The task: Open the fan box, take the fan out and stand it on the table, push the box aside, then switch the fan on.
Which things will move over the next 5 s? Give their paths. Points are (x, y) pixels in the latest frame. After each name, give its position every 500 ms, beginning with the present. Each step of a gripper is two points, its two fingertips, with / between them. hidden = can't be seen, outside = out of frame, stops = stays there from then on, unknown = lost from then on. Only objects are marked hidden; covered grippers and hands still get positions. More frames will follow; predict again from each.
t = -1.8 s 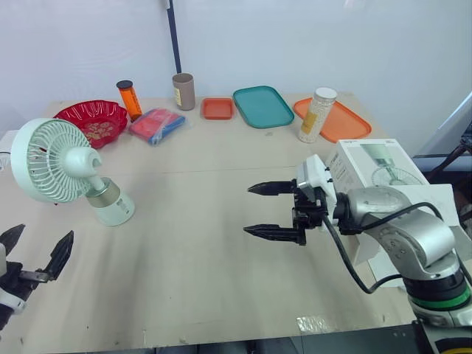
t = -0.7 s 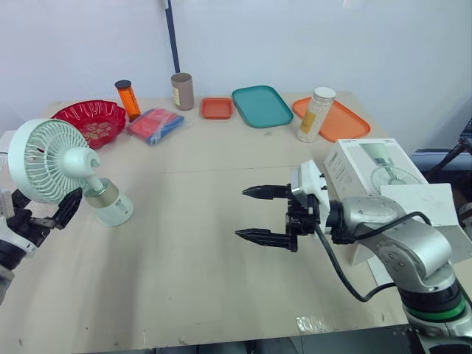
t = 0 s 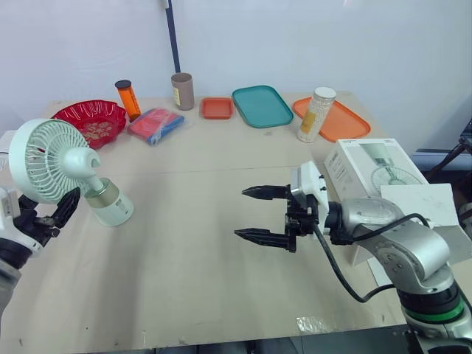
mint green desk fan: (70, 171) (72, 171) (74, 171) (86, 163) (113, 160) (139, 162) (156, 166) (159, 165) stops
left gripper: (42, 182)/(79, 187) (49, 181)/(74, 185) (52, 181)/(77, 184) (64, 174)/(91, 178) (93, 172)/(118, 175) (120, 174)/(144, 178) (138, 177)/(160, 182) (141, 176)/(163, 181) stops
right gripper: (241, 192)/(234, 232) (242, 194)/(235, 232) (241, 195)/(235, 234) (238, 187)/(230, 226) (208, 172)/(193, 205) (188, 162)/(169, 192) (185, 163)/(167, 193) (185, 167)/(168, 192) (186, 170)/(171, 190) stops

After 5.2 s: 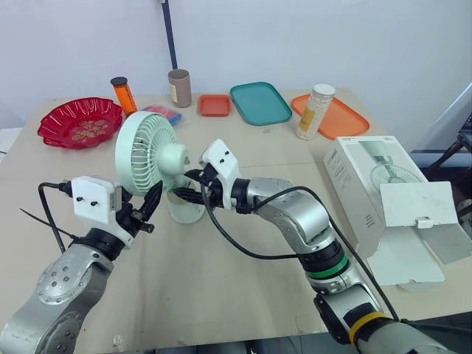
mint green desk fan: (159, 164) (160, 167) (160, 167) (159, 168) (164, 169) (176, 169) (189, 190) (201, 197) (210, 200) (216, 206) (221, 212)
left gripper: (140, 175)/(162, 180) (142, 178)/(164, 183) (136, 175)/(167, 181) (116, 176)/(156, 187) (66, 165)/(114, 180) (74, 191)/(114, 209) (104, 195)/(135, 219) (121, 195)/(148, 220) (150, 210)/(170, 240) (162, 214)/(179, 243) (173, 218)/(189, 245)
right gripper: (184, 174)/(172, 190) (182, 177)/(176, 184) (182, 177)/(176, 184) (181, 178)/(175, 187) (185, 178)/(179, 187) (198, 173)/(191, 184) (210, 195)/(204, 206) (220, 202)/(214, 214) (226, 204)/(220, 217) (231, 209)/(226, 223) (236, 214)/(231, 228)

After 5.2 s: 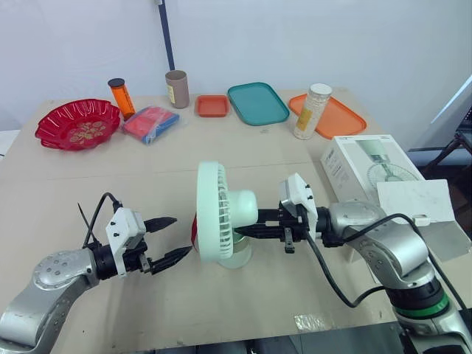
left gripper: (177, 219)/(192, 246) (191, 236)/(196, 244) (202, 240)/(204, 243) (210, 236)/(211, 239) (212, 233)/(214, 237) (213, 233)/(214, 237) (214, 233)/(215, 236) (215, 232)/(216, 236) (215, 232)/(216, 236) (215, 232)/(217, 236) (211, 233)/(212, 236)

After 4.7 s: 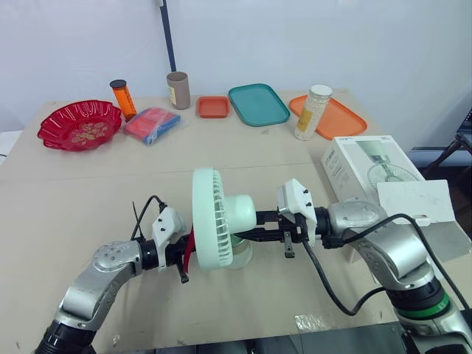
mint green desk fan: (221, 220) (220, 220) (224, 219) (230, 216) (233, 211) (235, 206) (245, 209) (252, 209) (253, 209) (254, 207) (255, 204)
left gripper: (215, 232)/(217, 236) (207, 233)/(209, 237) (182, 235)/(184, 238) (165, 259)/(167, 261) (165, 257)/(167, 259) (167, 246)/(170, 249) (167, 246)/(168, 249) (167, 245)/(169, 248) (169, 241)/(171, 244) (171, 240)/(173, 243) (172, 238)/(174, 241)
right gripper: (237, 219)/(233, 235) (237, 218)/(232, 234) (239, 218)/(235, 233) (243, 216)/(239, 232) (247, 212)/(243, 227) (251, 206)/(247, 221) (258, 211)/(254, 225) (263, 211)/(260, 226) (264, 210)/(260, 225) (265, 208)/(259, 228) (267, 204)/(260, 240)

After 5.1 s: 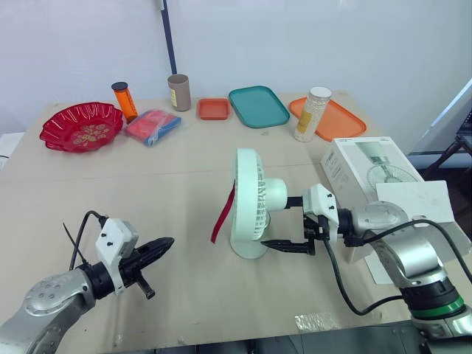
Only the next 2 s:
left gripper: (173, 237)/(175, 240) (173, 237)/(175, 240) (161, 246)/(164, 251) (147, 257)/(155, 273) (131, 263)/(149, 299)
right gripper: (267, 203)/(260, 243) (277, 206)/(272, 244) (301, 211)/(293, 248) (319, 221)/(303, 257) (328, 224)/(310, 259)

